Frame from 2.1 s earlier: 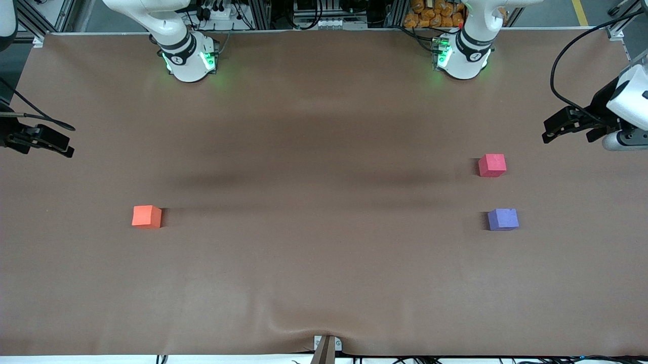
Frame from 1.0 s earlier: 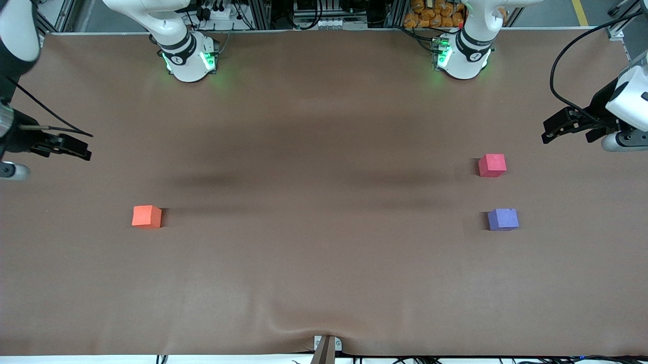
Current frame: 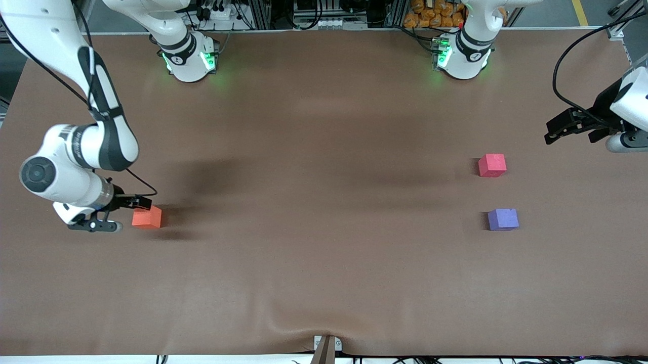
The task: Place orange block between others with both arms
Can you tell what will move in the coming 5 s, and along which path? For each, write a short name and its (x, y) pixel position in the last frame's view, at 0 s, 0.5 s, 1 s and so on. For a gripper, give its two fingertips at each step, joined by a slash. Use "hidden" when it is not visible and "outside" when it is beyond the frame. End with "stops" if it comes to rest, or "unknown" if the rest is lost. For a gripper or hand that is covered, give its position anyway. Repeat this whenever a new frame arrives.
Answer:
orange block: (147, 216) (147, 216) (147, 217) (147, 217) (147, 217) (165, 219) (189, 222) (227, 217) (286, 198) (317, 189) (324, 191)
robot's right gripper: (119, 206)/(147, 207) (122, 215)/(150, 215) (125, 219)/(152, 220) (129, 220)/(156, 220) (132, 218)/(158, 219) (136, 218)/(152, 217) (157, 223)/(173, 220) (217, 219)/(231, 212) (285, 197)/(299, 191) (308, 189)/(323, 188) (316, 192)/(331, 192)

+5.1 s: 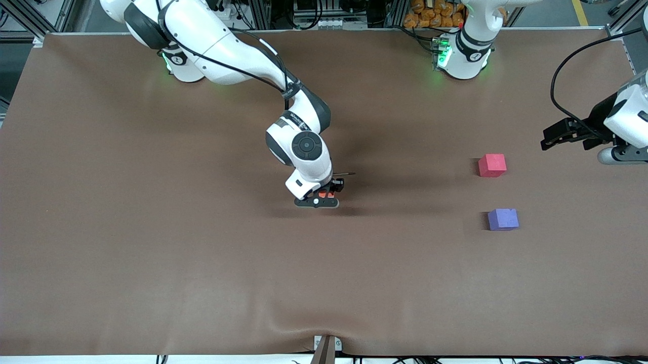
robot's left gripper: (544, 147)/(583, 146) (539, 147)/(578, 146) (536, 148)/(575, 149) (499, 155)/(537, 155) (424, 165)/(460, 165) (369, 177)/(403, 174) (334, 183)/(364, 180) (312, 184)/(340, 182) (312, 189)/(339, 186) (311, 189)/(336, 186) (315, 189)/(331, 187)
robot's right gripper: (316, 192)/(331, 192) (312, 193)/(337, 193) (286, 198)/(316, 199) (205, 219)/(236, 222) (139, 199)/(172, 199) (92, 175)/(125, 173) (61, 152)/(97, 151) (14, 123)/(56, 121) (15, 122)/(51, 124) (27, 120)/(68, 123) (18, 127)/(59, 130)

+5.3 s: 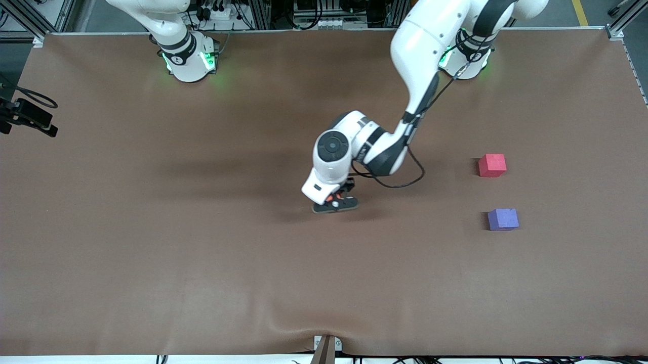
orange block: (330, 195) (378, 212) (439, 211) (477, 203) (495, 192) (503, 189) (503, 189) (503, 190) stops
robot's left gripper: (322, 195)/(337, 192) (367, 209)/(383, 205) (428, 205)/(445, 202) (476, 192)/(492, 189) (499, 183)/(514, 182) (494, 183)/(509, 182) (492, 185)/(507, 184) (496, 185)/(511, 184) (493, 187)/(507, 187) (489, 187)/(509, 186) (496, 190)/(522, 189)

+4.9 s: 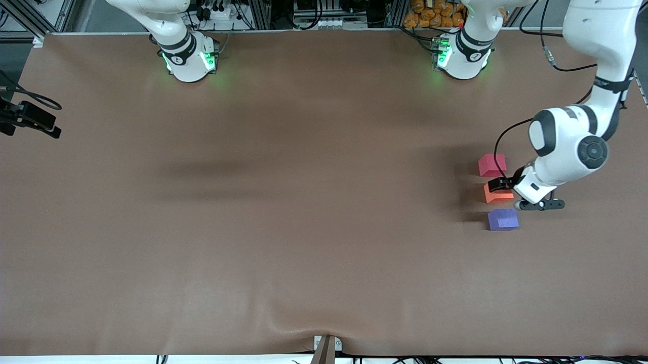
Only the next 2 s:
robot's left gripper: (492, 190)/(518, 189) (511, 193)/(541, 193) (521, 200)/(555, 202) (552, 180)/(592, 182) (586, 107)/(634, 110)

